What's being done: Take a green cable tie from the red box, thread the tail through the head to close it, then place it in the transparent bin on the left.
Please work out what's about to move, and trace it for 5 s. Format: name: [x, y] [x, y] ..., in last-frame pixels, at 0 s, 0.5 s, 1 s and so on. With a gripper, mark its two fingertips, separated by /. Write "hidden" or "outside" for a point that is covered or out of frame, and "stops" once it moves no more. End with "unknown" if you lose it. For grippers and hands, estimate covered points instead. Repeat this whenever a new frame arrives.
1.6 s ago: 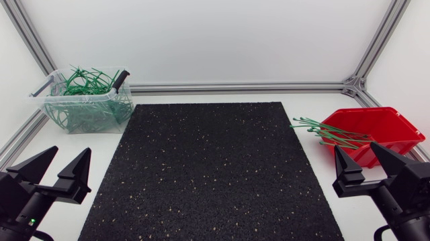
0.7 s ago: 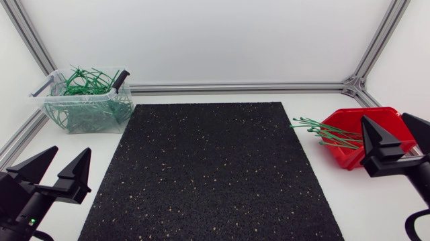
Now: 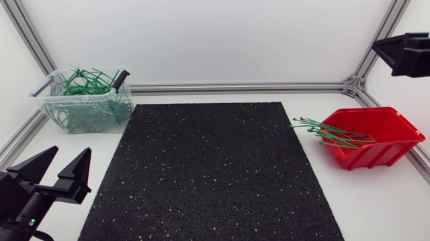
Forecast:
green cable tie: [345, 146] [345, 146] [345, 146] [345, 146] [345, 146] [345, 146] [345, 146] [346, 147] [347, 149] [351, 141] [361, 112]
robot's right gripper: [368, 44]/[411, 42] [350, 87]/[373, 70] [353, 133]/[357, 107] [351, 160]/[344, 133] [348, 156]/[339, 132] [339, 151]/[334, 137] [332, 152]/[328, 141] [328, 154]/[325, 145] [328, 151]/[328, 150] [332, 138]/[332, 138] [337, 83]/[337, 83]

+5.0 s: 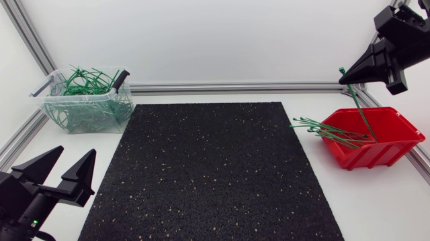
green cable tie: [361, 112] [328, 132] [296, 153] [266, 167] [248, 171] [249, 169] [265, 158] hidden hidden hidden hidden
robot's right gripper: [337, 83]/[337, 83] [314, 80]/[314, 80] [265, 120]/[265, 120] [237, 121]/[237, 121] [222, 121]/[222, 121] [225, 124]/[225, 124] [236, 132]/[236, 132] [225, 141]/[225, 141] [213, 165]/[213, 165] [207, 183]/[211, 174] [201, 197]/[212, 178]

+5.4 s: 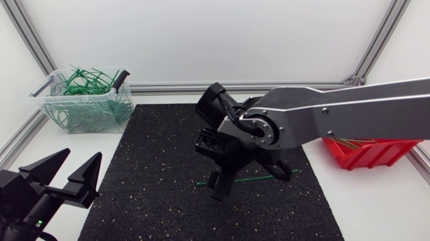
green cable tie: [248, 179] [248, 179] [248, 179] [249, 181] [250, 185] [251, 188] [251, 188] [251, 188] [253, 192] [256, 195] [257, 198]
robot's right gripper: [212, 185]/[222, 161] [222, 195]/[224, 174] [219, 195]/[220, 176] [219, 177]/[222, 159] [222, 188]/[223, 168] [224, 201]/[225, 179] [221, 213]/[219, 190] [221, 214]/[219, 198] [222, 207]/[221, 198] [222, 208]/[221, 204] [221, 206]/[221, 206]

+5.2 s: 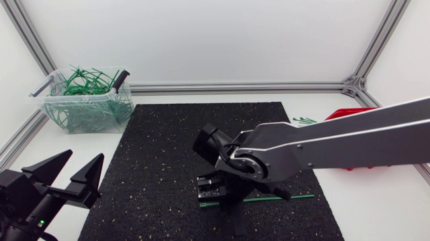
green cable tie: [257, 199] [249, 187] [245, 179] [235, 170] [227, 162] [222, 158] [217, 154] [216, 153] stops
robot's left gripper: [74, 151]/[107, 156] [81, 155]/[112, 159] [102, 151]/[122, 147] [146, 143]/[162, 136] [168, 138]/[187, 131] [172, 129]/[186, 122] [177, 128]/[188, 124] [180, 124]/[188, 120] [181, 122]/[186, 120] stops
robot's right gripper: [220, 205]/[220, 205] [214, 184]/[214, 184] [211, 171]/[211, 170] [205, 157]/[205, 156] [197, 142]/[197, 142] [193, 141]/[193, 140] [189, 134]/[189, 133] stops

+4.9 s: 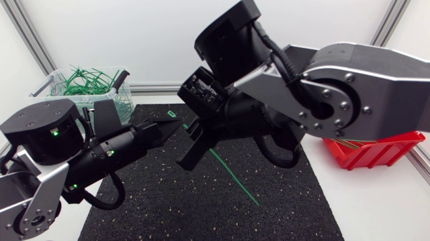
green cable tie: [214, 153] [210, 158] [208, 177] [212, 179] [220, 177] [228, 180] [233, 182] [234, 181] [233, 177] [233, 174] [233, 171]
robot's left gripper: [183, 121]/[184, 120] [185, 124]/[185, 124] [184, 143]/[184, 143] [203, 138]/[203, 138] [215, 137]/[215, 137] [219, 133]/[219, 133] [226, 135]/[226, 135] [228, 130]/[228, 131] [226, 126]/[230, 129] [226, 111]/[230, 113] [229, 113]/[232, 115]
robot's right gripper: [187, 131]/[187, 131] [186, 142]/[192, 135] [208, 151]/[215, 139] [204, 164]/[208, 155] [214, 162]/[216, 157] [224, 154]/[225, 148] [220, 164]/[220, 158] [222, 163]/[222, 163] [226, 149]/[226, 149] [225, 146]/[225, 146] [225, 145]/[225, 145]

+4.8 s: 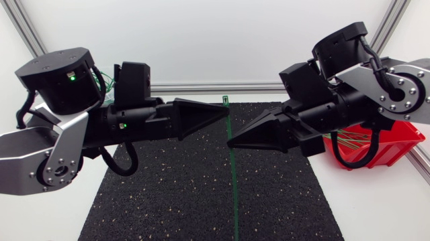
green cable tie: [233, 171] [233, 171] [234, 171] [234, 172] [221, 172] [198, 171] [186, 170] [177, 168] stops
robot's left gripper: [227, 111]/[231, 113] [229, 113]/[232, 114] [230, 112]/[231, 112] [231, 112]/[231, 112] [216, 118]/[216, 118] [192, 107]/[192, 107] [181, 109]/[181, 109] [175, 104]/[175, 104] [172, 102]/[172, 102] [173, 102]/[173, 102] [177, 105]/[177, 104]
robot's right gripper: [225, 145]/[225, 145] [224, 144]/[224, 144] [225, 143]/[225, 143] [225, 144]/[225, 144] [228, 144]/[231, 136] [235, 152]/[252, 128] [239, 164]/[255, 129] [225, 149]/[231, 106] [203, 159]/[183, 133] [182, 191]/[156, 189] [183, 214]/[159, 217]

